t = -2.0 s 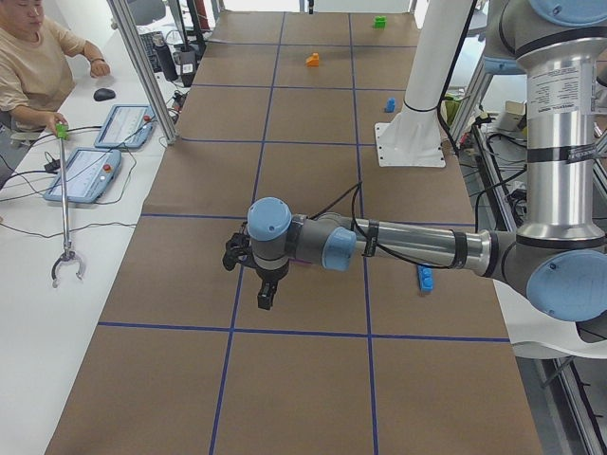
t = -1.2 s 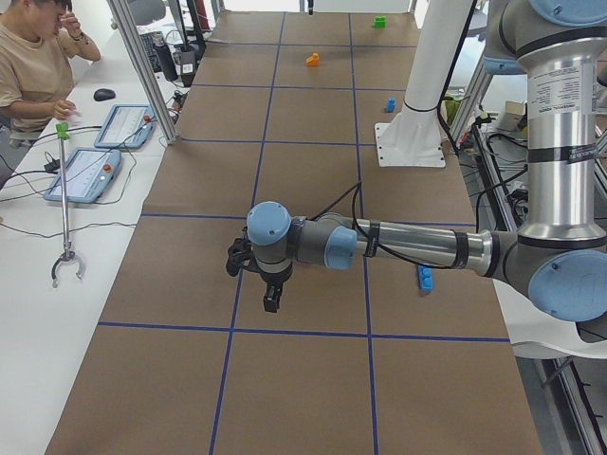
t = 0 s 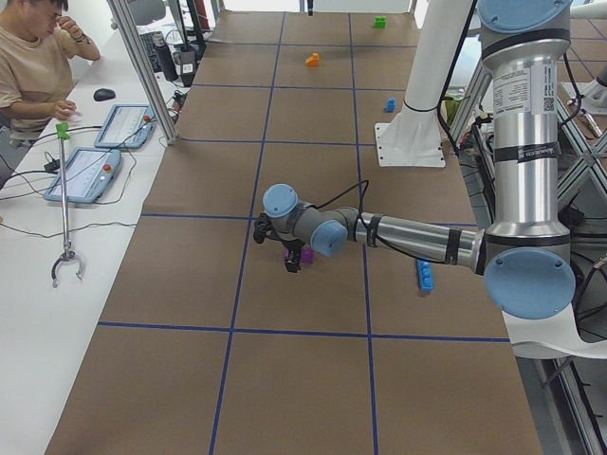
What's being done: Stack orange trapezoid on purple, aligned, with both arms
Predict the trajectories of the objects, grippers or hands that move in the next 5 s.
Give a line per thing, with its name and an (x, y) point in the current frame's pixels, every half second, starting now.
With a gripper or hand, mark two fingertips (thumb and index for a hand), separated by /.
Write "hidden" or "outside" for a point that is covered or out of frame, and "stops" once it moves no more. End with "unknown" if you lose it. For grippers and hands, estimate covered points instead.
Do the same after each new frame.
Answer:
purple trapezoid block: (299, 255) (299, 255) (299, 255) (299, 241) (301, 207) (302, 173) (300, 152) (296, 142) (292, 134) (292, 137) (292, 140)
robot's left gripper: (298, 267)/(305, 242) (301, 263)/(308, 239) (303, 265)/(309, 243) (306, 261)/(309, 251) (305, 238)/(307, 230) (305, 184)/(305, 177) (307, 142)/(308, 137) (299, 133)/(301, 127) (300, 134)/(301, 130) (302, 135)/(302, 130) (299, 139)/(299, 134)

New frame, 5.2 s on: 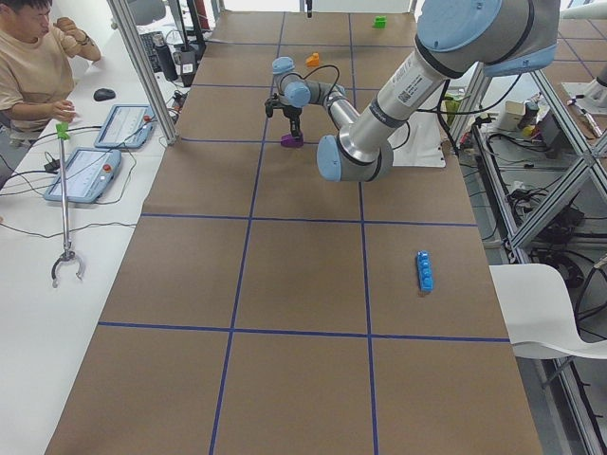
hand on the right: (58, 27)/(53, 24) (53, 22)/(49, 15) (52, 19)/(47, 11) (52, 18)/(47, 11) (53, 17)/(48, 8) (54, 16)/(50, 6) (52, 13)/(47, 4) (52, 12)/(47, 3) (59, 13)/(54, 5) (65, 15)/(61, 6) (60, 20)/(57, 11)
robot's left gripper: (299, 141)/(299, 136) (299, 140)/(300, 135) (300, 140)/(300, 135) (299, 141)/(300, 132) (295, 134)/(296, 119) (298, 146)/(299, 129) (302, 149)/(301, 131) (303, 150)/(301, 132) (304, 155)/(302, 137) stops
robot's right gripper: (309, 16)/(308, 9) (309, 16)/(308, 9) (309, 16)/(309, 9) (309, 16)/(309, 9) (308, 20)/(306, 13) (311, 38)/(308, 31) (314, 50)/(312, 42) (315, 58)/(313, 50) (317, 62)/(314, 54) (313, 62)/(312, 59) (304, 66)/(303, 63)

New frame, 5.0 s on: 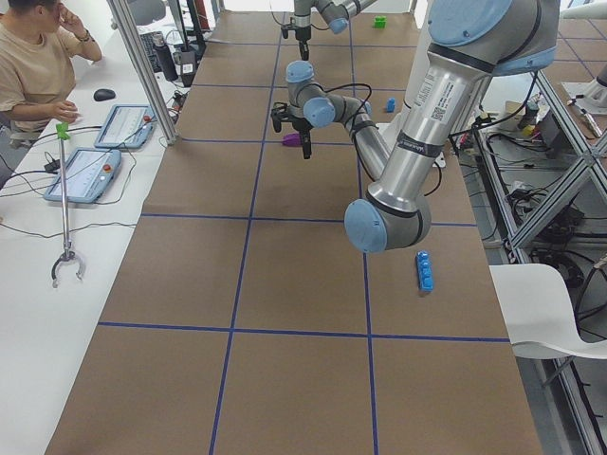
orange trapezoid block: hidden (294, 96) (291, 110) hidden hidden hidden hidden hidden hidden hidden hidden
hand on the right: (60, 21)/(57, 11) (68, 30)/(67, 23) (97, 17)/(103, 21) (102, 17)/(114, 24) (95, 25)/(109, 28) (86, 31)/(99, 32) (78, 37)/(90, 36) (79, 35)/(90, 34) (80, 33)/(92, 33) (82, 31)/(94, 31) (100, 24)/(108, 27)
robot's left gripper: (307, 159)/(304, 141) (310, 176)/(311, 158) (306, 190)/(308, 171) stops
robot's right gripper: (304, 67)/(302, 64) (298, 92)/(298, 89) (295, 113)/(295, 109) (296, 124)/(296, 119) (299, 127)/(299, 123) (298, 128)/(298, 124) stops

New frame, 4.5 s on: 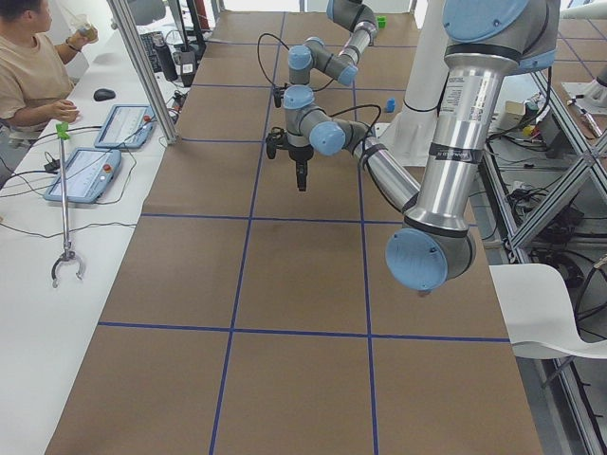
hand on the left: (74, 105)/(76, 114) (74, 105)/(76, 114) (74, 105)/(76, 114) (74, 105)/(76, 114) (72, 104)/(74, 112) (70, 103)/(73, 111) (82, 65)/(87, 73) (86, 64)/(91, 73) (89, 65)/(95, 74) stops
hand on the right: (81, 31)/(93, 31) (98, 24)/(107, 27) (106, 24)/(113, 28) (92, 41)/(98, 40) (90, 55)/(97, 55) (88, 69)/(95, 70) (88, 69)/(95, 73) stops
robot's left gripper: (302, 190)/(303, 170) (302, 190)/(303, 170) (302, 190)/(303, 170) (302, 190)/(303, 170) (302, 188)/(302, 169) (300, 188)/(301, 169) (289, 204)/(295, 183) (267, 252)/(279, 227) (259, 292)/(270, 262) stops
robot's right gripper: (298, 132)/(298, 128) (298, 132)/(298, 127) (298, 132)/(298, 127) (298, 133)/(298, 128) (299, 134)/(298, 125) (295, 121)/(295, 108) (297, 79)/(297, 68) (297, 36)/(296, 27) (307, 13)/(305, 5) stops

